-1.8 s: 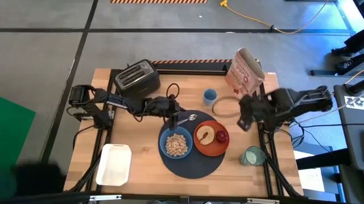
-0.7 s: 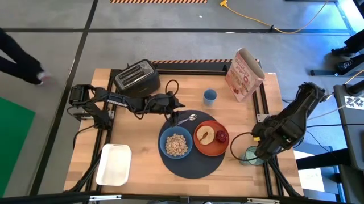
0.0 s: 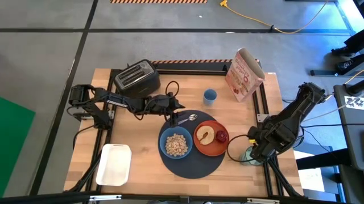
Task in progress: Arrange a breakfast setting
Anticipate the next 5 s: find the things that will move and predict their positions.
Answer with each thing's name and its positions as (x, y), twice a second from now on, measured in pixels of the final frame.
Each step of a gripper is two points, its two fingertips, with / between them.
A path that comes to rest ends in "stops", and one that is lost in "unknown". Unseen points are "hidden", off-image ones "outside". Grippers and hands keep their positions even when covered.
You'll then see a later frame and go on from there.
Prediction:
green glass of milk: (253, 156) (254, 155) (245, 133) (232, 105) (217, 105) (212, 107) (209, 112) stops
robot's left gripper: (185, 108)/(186, 113) (185, 107)/(186, 112) (185, 107)/(186, 112) (185, 108)/(186, 113) (185, 108)/(186, 113) (185, 108)/(186, 113) (183, 106)/(184, 111) (181, 109)/(182, 114) (178, 111)/(180, 116) (178, 110)/(180, 114) (179, 108)/(181, 113)
robot's right gripper: (256, 149)/(260, 142) (256, 148)/(256, 147) (252, 127)/(252, 127) (241, 100)/(241, 100) (223, 100)/(223, 100) (215, 102)/(215, 102) (213, 106)/(213, 106) (214, 109)/(214, 109) (211, 109)/(213, 106) (209, 105)/(212, 100) (217, 92)/(220, 87)

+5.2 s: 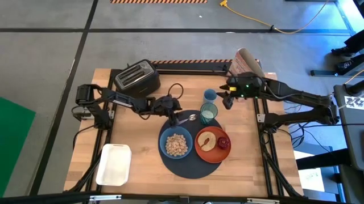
spoon with lilac handle: (183, 121) (183, 121) (183, 121) (182, 119) (175, 122) (168, 125) (163, 129) (165, 133) stops
robot's left gripper: (182, 110)/(183, 114) (186, 113)/(187, 118) (186, 116)/(187, 121) (186, 117)/(187, 119) (184, 118)/(184, 119) (172, 116)/(173, 117) (164, 127)/(166, 128) (169, 129)/(170, 130) (167, 130)/(169, 130) (165, 130)/(168, 131) (159, 120)/(164, 122)

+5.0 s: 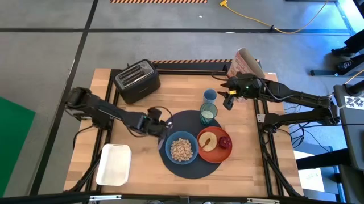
robot's left gripper: (159, 120)/(164, 122) (178, 95)/(181, 100) (181, 95)/(181, 100) (158, 90)/(158, 93) (148, 97)/(148, 100) (144, 101)/(144, 104) (145, 105)/(145, 107) (145, 107)/(145, 110) (144, 111)/(144, 111) stops
robot's right gripper: (218, 92)/(221, 86) (216, 89)/(219, 82) (222, 103)/(221, 95) (234, 108)/(233, 101) (239, 110)/(238, 103) (231, 113)/(230, 107) (231, 115)/(230, 108) (231, 115)/(230, 109) (231, 114)/(230, 109) (230, 112)/(230, 111) (229, 110)/(229, 110)

